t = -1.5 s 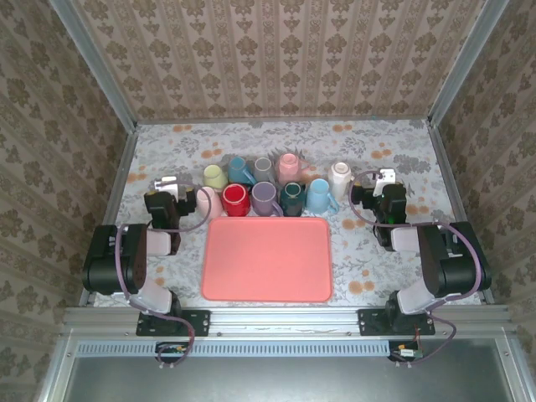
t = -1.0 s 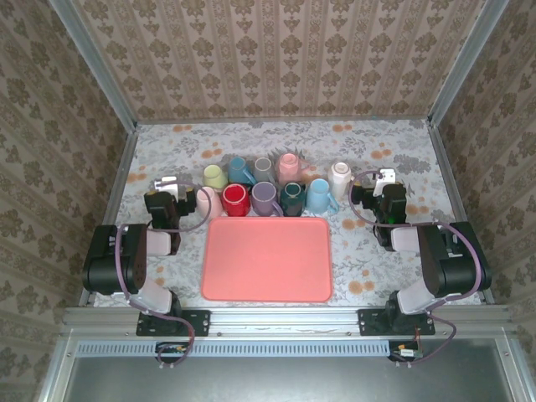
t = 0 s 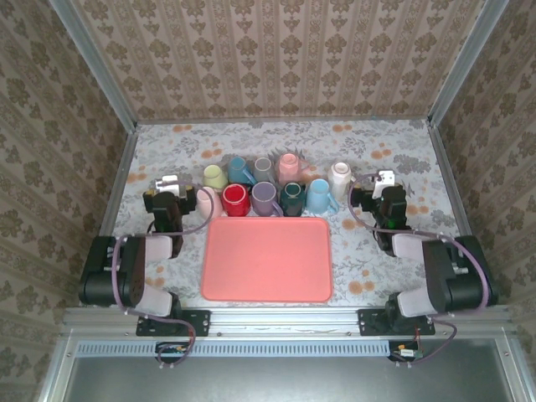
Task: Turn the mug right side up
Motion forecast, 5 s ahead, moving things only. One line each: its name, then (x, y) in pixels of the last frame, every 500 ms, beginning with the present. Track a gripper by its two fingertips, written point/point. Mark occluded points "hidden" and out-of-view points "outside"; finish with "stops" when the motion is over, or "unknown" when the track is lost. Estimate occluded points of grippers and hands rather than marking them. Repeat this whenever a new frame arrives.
white mug: (340, 180) hidden hidden hidden hidden (340, 180) (340, 180) (340, 180) (343, 179) (351, 176) (352, 171)
robot's left gripper: (154, 191)/(184, 188) (161, 159)/(196, 158) (199, 168)/(234, 177) (198, 189)/(225, 184) (212, 198)/(240, 202) (211, 198)/(239, 208) (216, 200)/(241, 212) (220, 201)/(243, 213) (221, 201)/(244, 212) (220, 200)/(243, 211) (226, 201)/(249, 211)
robot's right gripper: (356, 185)/(385, 184) (327, 175)/(359, 166) (308, 187)/(341, 178) (309, 199)/(340, 191) (297, 184)/(327, 176) (311, 182)/(337, 174) (327, 170)/(354, 166) (327, 170)/(351, 167) (330, 172)/(353, 170) (339, 174)/(358, 174) (360, 150)/(379, 160)

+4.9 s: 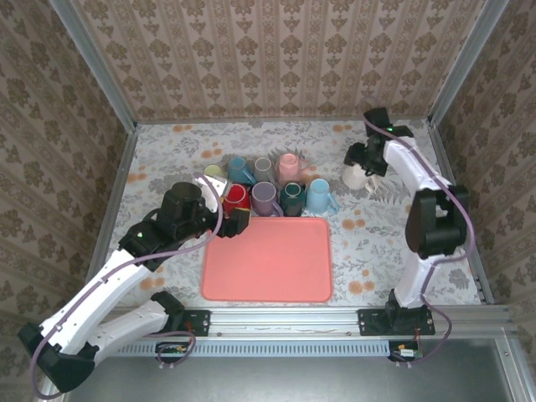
white mug: (357, 174) (335, 161) (314, 147) (295, 138) (290, 147) (298, 172) (303, 203) (307, 224) (314, 222) (321, 221) (320, 222)
robot's left gripper: (223, 200)/(247, 211) (262, 188)/(281, 196) (281, 164)/(288, 171) (281, 156)/(283, 167) (285, 165)/(285, 167) (281, 174)/(282, 178) (286, 230)/(288, 234) (294, 231)/(296, 234) (299, 229)/(301, 232) (302, 219)/(308, 230) (298, 221)/(305, 233)
robot's right gripper: (352, 163)/(372, 170) (349, 127)/(357, 145) (312, 119)/(312, 138) (301, 123)/(298, 141) (294, 133)/(292, 150) (327, 138)/(336, 155) (361, 164)/(387, 174) (370, 175)/(394, 188) (365, 184)/(390, 194) stops

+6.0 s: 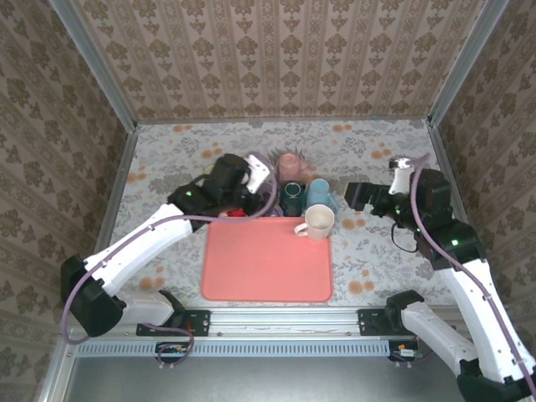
pink mug: (290, 168) (290, 168) (290, 168) (290, 168) (291, 169) (295, 169) (301, 164) (317, 123) (320, 129) (310, 140) (300, 146)
robot's left gripper: (258, 187)/(274, 200) (230, 191)/(249, 199) (226, 187)/(246, 193) (231, 189)/(251, 196) (231, 189)/(251, 196) (236, 191)/(256, 200) (236, 191)/(256, 200) (236, 191)/(256, 200) (255, 176)/(269, 178) (288, 163)/(289, 158) (293, 162)/(292, 163)
robot's right gripper: (348, 186)/(377, 188) (295, 173)/(324, 159) (280, 157)/(297, 135) (278, 166)/(294, 146) (284, 167)/(298, 151) (290, 169)/(303, 155) (296, 159)/(312, 152) (317, 110)/(333, 119) (326, 118)/(333, 138) (315, 129)/(317, 150) (304, 136)/(305, 157)

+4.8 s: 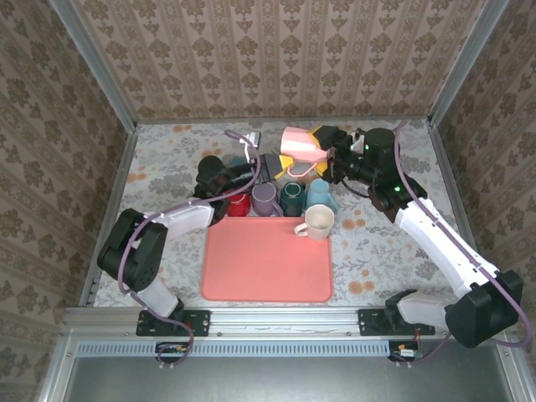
pink mug: (303, 147) (296, 145) (288, 176) (280, 208) (275, 232) (275, 230) (274, 228) (281, 226) (286, 229) (291, 226) (291, 223)
robot's left gripper: (293, 163)/(292, 161) (294, 165)/(294, 165) (284, 169)/(284, 170) (264, 209)/(267, 211) (260, 243)/(262, 246) (260, 243)/(263, 245) (260, 239)/(263, 242) (267, 237)/(270, 240) (271, 241)/(274, 244) (276, 236)/(279, 239) (276, 233)/(279, 236)
robot's right gripper: (310, 136)/(312, 157) (302, 134)/(302, 155) (305, 137)/(313, 161) (334, 169)/(361, 178) (342, 190)/(371, 189) (346, 194)/(376, 191) stops

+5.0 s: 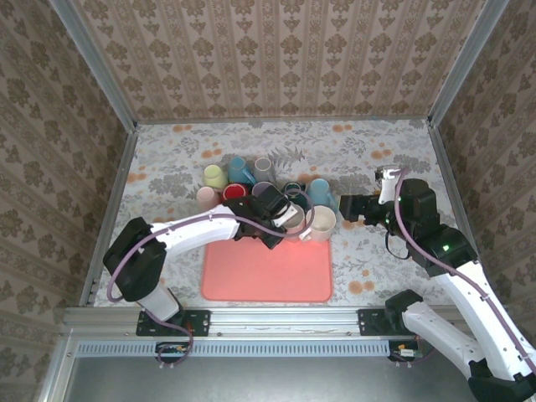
robot's left gripper: (276, 232)/(279, 235) (274, 229)/(281, 235) (271, 225)/(281, 235) (262, 218)/(276, 231) (230, 195)/(249, 203) (216, 187)/(237, 186) stops
robot's right gripper: (343, 197)/(373, 194) (341, 198)/(371, 194) (340, 198)/(369, 194) (331, 197)/(358, 192) (316, 188)/(342, 187) (292, 184)/(320, 173) (279, 191)/(303, 177) (279, 194)/(302, 181) (281, 201)/(303, 189) (284, 198)/(300, 189) (284, 197)/(299, 188)

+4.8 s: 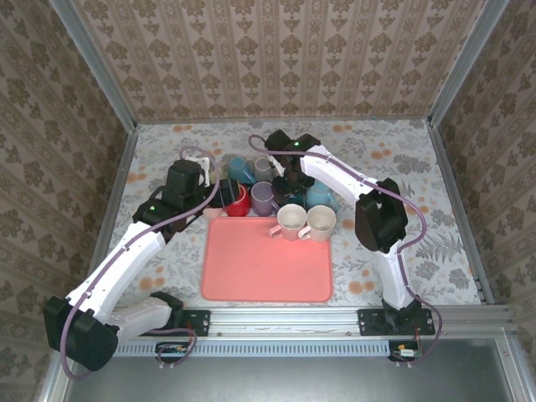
dark green mug: (291, 198) (292, 195) (297, 179) (303, 162) (298, 159) (287, 164) (273, 177) (269, 183) (261, 192) (268, 190) (259, 192)
robot's left gripper: (215, 188)/(235, 186) (215, 188)/(235, 186) (215, 188)/(235, 186) (215, 188)/(234, 186) (216, 188)/(236, 187) (224, 187)/(242, 186) (227, 173)/(244, 167) (234, 190)/(249, 176) (243, 192)/(252, 178) (254, 191)/(258, 186) (244, 187)/(246, 185)
robot's right gripper: (284, 198)/(299, 189) (285, 194)/(301, 186) (293, 174)/(310, 168) (302, 157)/(320, 153) (308, 150)/(323, 156) (290, 173)/(305, 164) (281, 203)/(283, 183) (280, 200)/(272, 187) (279, 211)/(268, 201) (282, 210)/(270, 200) (280, 214)/(265, 194)

